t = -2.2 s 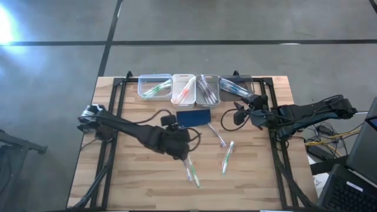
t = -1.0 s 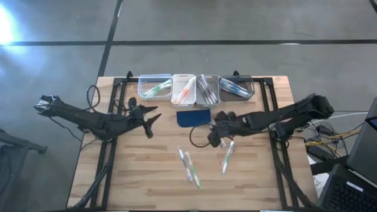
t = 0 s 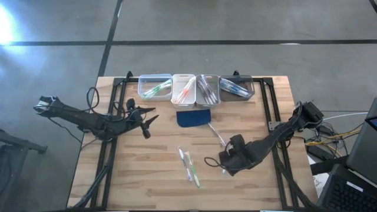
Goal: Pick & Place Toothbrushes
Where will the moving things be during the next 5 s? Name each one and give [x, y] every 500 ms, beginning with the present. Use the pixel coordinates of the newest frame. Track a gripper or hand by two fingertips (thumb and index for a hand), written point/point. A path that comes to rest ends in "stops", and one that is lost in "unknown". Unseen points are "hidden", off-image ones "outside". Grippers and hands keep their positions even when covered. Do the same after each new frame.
green wrapped toothbrush: [227, 157] [227, 157] [227, 157] [227, 156] [227, 155] [224, 150] [221, 145] [216, 142] [207, 151] [196, 158] [191, 159]
robot's left gripper: [155, 108]/[159, 115] [155, 108]/[159, 115] [155, 108]/[159, 115] [155, 108]/[159, 115] [155, 108]/[159, 115] [156, 109]/[159, 116] [156, 110]/[159, 116] [156, 109]/[159, 116] [160, 120]/[160, 128] [172, 134]/[171, 143] [187, 146]/[184, 154]
robot's right gripper: [232, 153]/[234, 152] [227, 158]/[233, 157] [225, 159]/[232, 158] [231, 159]/[234, 158] [235, 159]/[235, 159] [242, 152]/[243, 151] [225, 144]/[225, 143] [218, 145]/[218, 145] [209, 152]/[210, 151] [200, 159]/[200, 158] [197, 158]/[197, 158]

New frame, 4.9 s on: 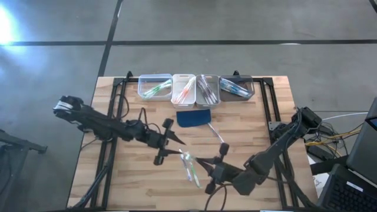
green wrapped toothbrush: [191, 159] [189, 157] [187, 155] [185, 153] [186, 150] [174, 118] [163, 96] [157, 90] stops
robot's left gripper: [184, 144]/[182, 153] [190, 148]/[187, 157] [190, 150]/[187, 159] [190, 152]/[188, 157] [190, 150]/[189, 152] [178, 118]/[179, 119] [159, 92]/[159, 93] [154, 77]/[155, 78] [154, 76]/[155, 77] [156, 78]/[157, 79] [158, 81]/[159, 82]
robot's right gripper: [197, 159]/[197, 159] [195, 157]/[195, 157] [193, 152]/[193, 152] [190, 151]/[191, 150] [192, 153]/[193, 151] [213, 138]/[217, 131] [226, 126]/[231, 119] [235, 119]/[238, 114] [235, 118]/[237, 115] stops

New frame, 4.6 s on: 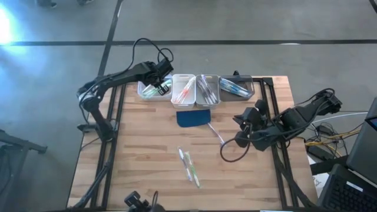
robot's left gripper: [156, 79]/[157, 80] [158, 81]/[159, 82] [158, 82]/[158, 83] [159, 83]/[159, 84] [159, 83]/[159, 84] [159, 86]/[159, 87] [158, 84]/[159, 89] [153, 80]/[155, 86] [158, 82]/[161, 88] [167, 100]/[170, 106] [171, 107]/[174, 113]
robot's right gripper: [234, 118]/[235, 117] [234, 119]/[235, 116] [233, 119]/[236, 115] [233, 120]/[236, 114] [232, 121]/[237, 113] [232, 121]/[237, 113] [232, 121]/[237, 113] [233, 120]/[237, 114] [232, 120]/[235, 115] [230, 119]/[232, 116] [225, 119]/[226, 118]

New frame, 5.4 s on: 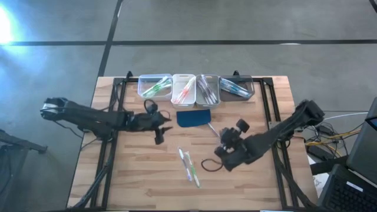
purple wrapped toothbrush: [217, 135] [217, 135] [217, 135] [217, 135] [217, 135] [217, 135] [217, 135] [216, 141] [214, 152] stops
robot's left gripper: [171, 118]/[173, 125] [171, 125]/[171, 131] stops
robot's right gripper: [221, 132]/[222, 129] [223, 134]/[226, 132] [221, 134]/[226, 130] [221, 132]/[226, 128] [217, 135]/[220, 132] [215, 135]/[218, 132] [216, 138]/[220, 134] [220, 149]/[222, 146] [222, 153]/[222, 151] [222, 155]/[223, 149] [204, 150]/[206, 146]

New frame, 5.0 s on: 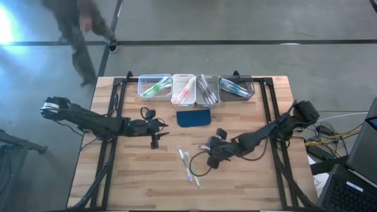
purple wrapped toothbrush: [214, 150] [217, 150] [220, 154] [222, 158] [225, 163] [224, 163] [223, 163] [223, 163] [224, 163] [228, 163] [224, 149]
human hand: [82, 29]/[87, 32] [89, 64]/[94, 64] outside outside outside outside outside outside outside outside outside
robot's right gripper: [204, 150]/[206, 146] [203, 143]/[204, 141] [209, 158]/[209, 157] [216, 159]/[216, 159] [218, 162]/[218, 162] [224, 164]/[224, 164] [220, 165]/[222, 165] [220, 163]/[226, 166] [223, 165]/[228, 167] [231, 165]/[231, 166] [226, 156]/[227, 156]

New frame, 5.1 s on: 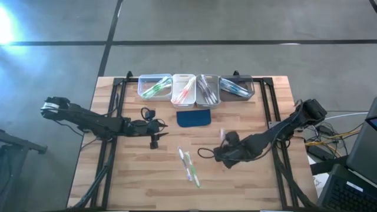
purple wrapped toothbrush: [223, 145] [214, 119] [209, 95] [207, 87] [205, 85] [206, 88] stops
robot's right gripper: [224, 151]/[224, 151] [219, 125]/[219, 124] [214, 100]/[214, 99] [212, 88]/[212, 88] [208, 88]/[208, 88] [207, 85]/[207, 84] [205, 86]/[205, 86] [206, 90]/[207, 90] [207, 91]/[207, 91] stops

